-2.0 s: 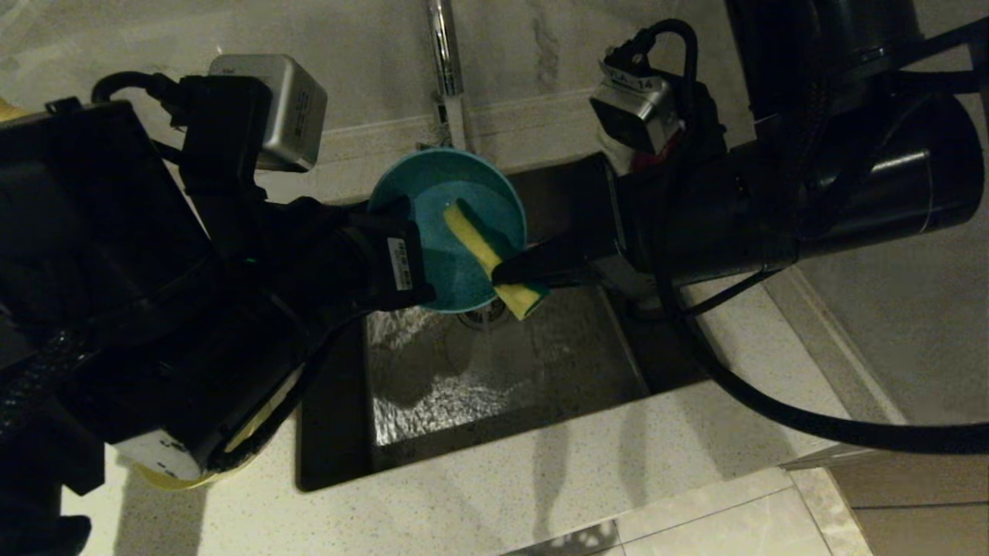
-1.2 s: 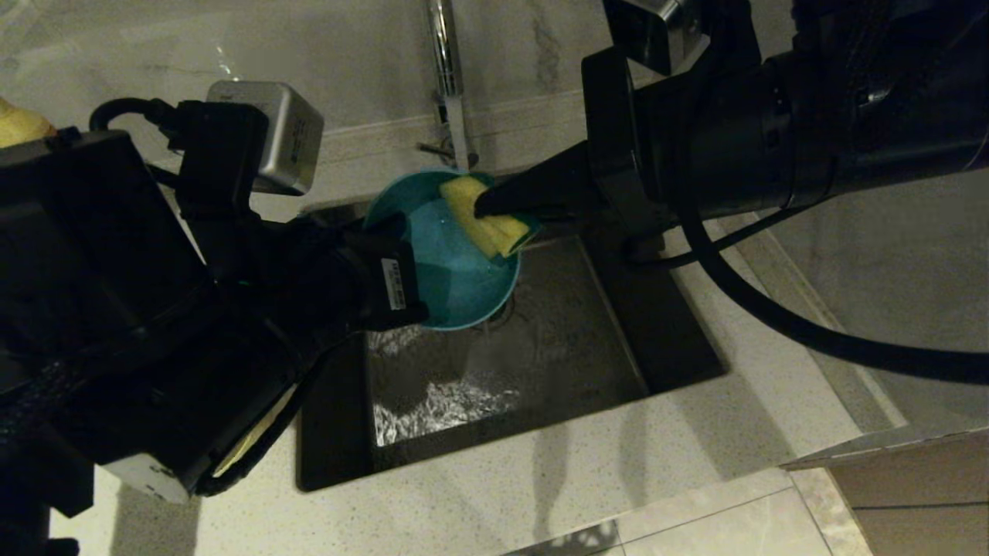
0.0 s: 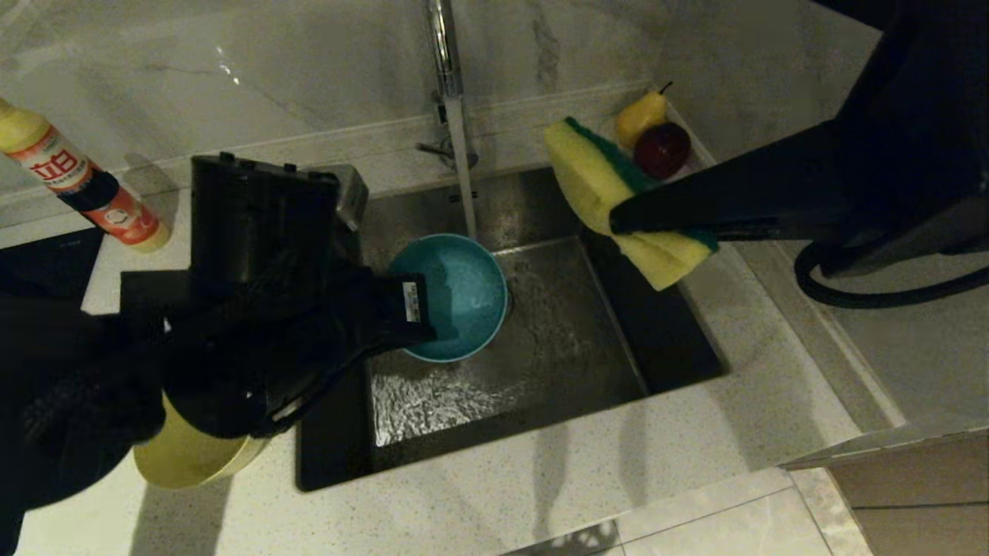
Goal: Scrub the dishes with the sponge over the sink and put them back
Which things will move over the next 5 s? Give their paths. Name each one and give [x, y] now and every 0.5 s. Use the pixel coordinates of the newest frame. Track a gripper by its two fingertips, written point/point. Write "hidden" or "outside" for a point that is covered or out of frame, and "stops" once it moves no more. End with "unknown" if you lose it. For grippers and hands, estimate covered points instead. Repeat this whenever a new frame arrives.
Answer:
teal bowl: [445, 298] [452, 273] [459, 247] [454, 244] [449, 241] [446, 237] [431, 219] [392, 179] [337, 124] [282, 70] [251, 54]
yellow and green sponge: [627, 204] [645, 214] [663, 224] [660, 230] [657, 236] [655, 243] [658, 238] [654, 236] [643, 239] [632, 241] [633, 246]
robot's left gripper: [400, 287]/[403, 287] [400, 280]/[403, 280] [422, 263]/[424, 262] [418, 257]/[420, 256] [410, 257]/[412, 256] [409, 258]/[411, 257] [397, 234]/[399, 233] [355, 176]/[358, 176] [305, 132]/[308, 132] [235, 66]/[238, 65] [183, 20]/[186, 19]
robot's right gripper: [616, 230]/[617, 231] [649, 227]/[650, 228] [651, 251]/[651, 252] [656, 260]/[657, 261] [647, 264]/[648, 265] [648, 280]/[648, 281] [646, 266]/[647, 267] [644, 264]/[644, 265] [629, 269]/[630, 270] stops

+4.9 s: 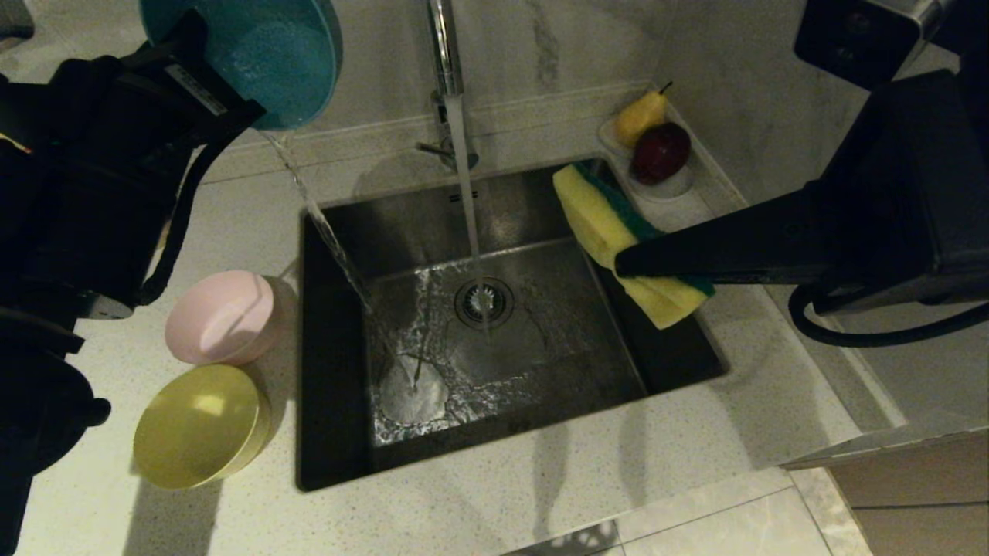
teal bowl: [241, 40] [277, 91] [302, 214] [230, 233] [126, 223] [52, 261] [8, 284] hidden hidden hidden [3, 327]
yellow and green sponge: [632, 246] [636, 248] [651, 255] [658, 270] [655, 286] [658, 281] stops
robot's left gripper: [194, 30]/[198, 29] [228, 80]/[232, 79] [269, 225]/[272, 225] [191, 260]/[194, 259] [72, 257]/[74, 254] outside outside outside outside outside outside
robot's right gripper: [622, 272]/[623, 273] [627, 276]/[628, 277] [643, 283]/[644, 284] [656, 287]/[657, 288] [649, 312]/[650, 313] [647, 312]/[648, 313] [657, 298]/[658, 299] stops

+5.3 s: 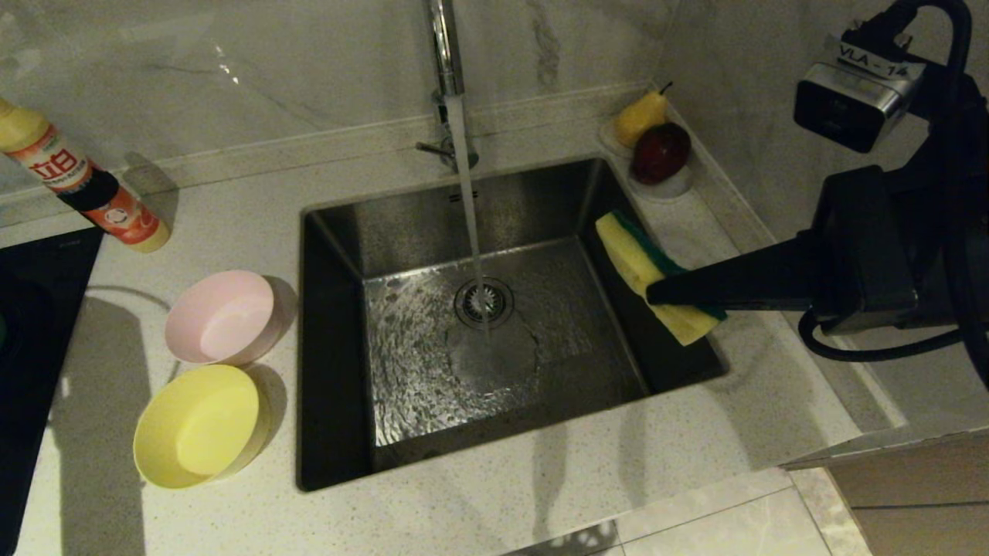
pink bowl: [224, 318] [224, 318] [224, 318] [224, 318] [224, 318] [224, 318] [224, 318] [224, 318] [206, 313] [172, 237] [182, 162]
yellow and green sponge: [660, 278] [661, 279] [658, 283] [654, 287] [650, 290] [650, 290] [652, 288] [655, 289] [658, 298] stops
robot's left gripper: outside outside outside [72, 341]/[91, 329] [97, 361]/[159, 325] [111, 368]/[188, 326] [122, 367]/[204, 323] [137, 365]/[201, 329] [171, 345]/[172, 344] [139, 286]/[140, 285] [145, 194]/[146, 193]
robot's right gripper: [654, 301]/[655, 302] [656, 304]/[657, 305] [652, 310]/[653, 310] [647, 313]/[648, 313] [646, 314]/[647, 315] [645, 313]/[646, 313] [647, 312]/[648, 313] [651, 311]/[652, 312] [652, 324]/[653, 324] [655, 325]/[656, 326] [659, 328]/[660, 328]

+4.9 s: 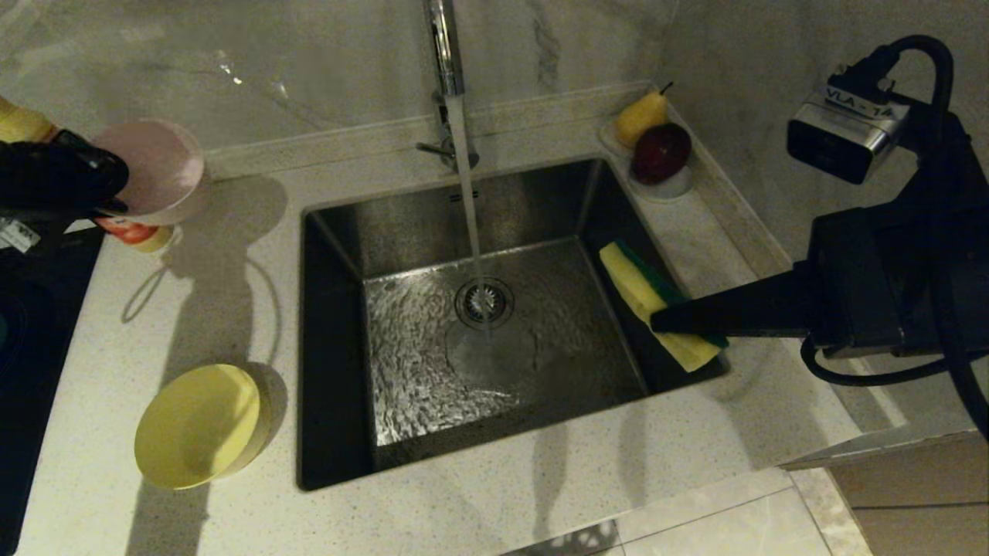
pink bowl: [145, 173] [296, 168] [425, 222] [467, 248] [467, 250] [462, 233] [437, 208] [393, 184] [340, 154] [354, 189] [369, 223]
yellow and green sponge: [661, 304] [667, 306] [680, 307] [691, 303] [691, 302] [686, 303] [682, 305] [681, 306] [678, 307] [665, 289] [652, 270]
robot's left gripper: [118, 213]/[119, 212] [263, 199]/[264, 198] [399, 253]/[400, 252] [428, 267]/[429, 267] [428, 269]/[429, 268] [428, 255]/[429, 254] [395, 224]/[396, 223] [355, 199]/[356, 199] [298, 156]/[300, 156] [257, 112]/[258, 112] [287, 174]/[288, 174]
robot's right gripper: [658, 328]/[659, 329] [662, 328]/[663, 328] [677, 337]/[678, 337] [687, 326]/[688, 327] [687, 327]/[688, 327] [679, 323]/[680, 324] [679, 330]/[680, 330] [677, 330]/[678, 330] [674, 332]/[675, 332] [665, 339]/[666, 340] [666, 301]/[667, 302]

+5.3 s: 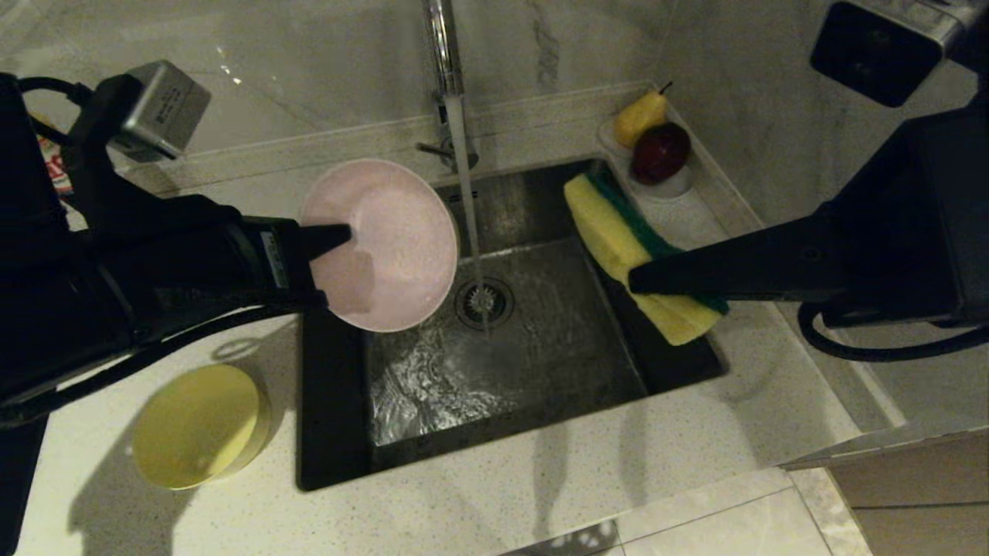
pink bowl: [379, 246] [421, 288] [436, 258] [436, 276] [437, 295] [436, 301] [430, 282] [427, 262] [427, 259] [426, 272] [423, 295]
yellow and green sponge: [643, 258] [533, 289] [459, 318] [462, 303] [466, 287] [463, 285] [449, 310] [433, 332] [447, 329] [470, 300] [457, 269]
robot's left gripper: [339, 229]/[340, 229] [377, 266]/[379, 267] [387, 241]/[388, 242] [392, 252]/[394, 252] [388, 275]/[390, 275] [388, 280]/[390, 280] [378, 256]/[380, 256] [375, 237]/[376, 237] [374, 239]/[375, 239] [374, 244]/[375, 244] [372, 274]/[373, 274]
robot's right gripper: [634, 289]/[635, 290] [524, 319]/[525, 320] [455, 346]/[457, 346] [461, 322]/[463, 322] [459, 295]/[461, 296] [466, 287]/[468, 288] [468, 326]/[470, 326] [426, 360]/[428, 360] [440, 353]/[442, 353] [484, 324]/[486, 325] [453, 270]/[455, 271]

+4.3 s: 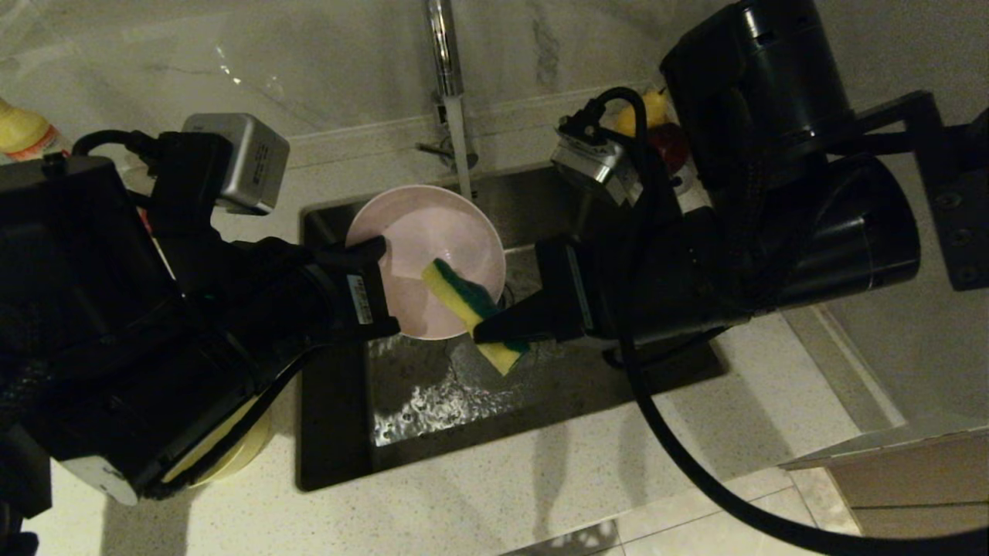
pink bowl: [427, 263] [424, 291] [421, 298] [419, 297] [421, 290] [428, 279] [437, 265] [447, 254] [452, 251] [452, 257] [451, 267]
yellow and green sponge: [473, 315] [466, 270] [437, 274] [446, 271] [500, 256] [572, 234] [636, 217] [643, 229] [642, 241] [635, 243] [627, 241]
robot's left gripper: [373, 241]/[375, 242] [374, 268]/[376, 268] [371, 276]/[372, 277] [370, 272]/[371, 272] [365, 265]/[366, 265] [371, 284]/[373, 284] [392, 273]/[393, 272] [406, 276]/[407, 276] [414, 271]/[415, 271] [412, 289]/[413, 289] [415, 290]/[416, 290]
robot's right gripper: [479, 341]/[480, 341] [463, 280]/[465, 281] [427, 279]/[429, 280] [423, 292]/[425, 292] [497, 261]/[499, 262] [571, 197]/[573, 199] [627, 243]/[628, 244] [636, 254]/[637, 255] [634, 267]/[636, 268] [628, 270]/[629, 271] [620, 266]/[621, 266]

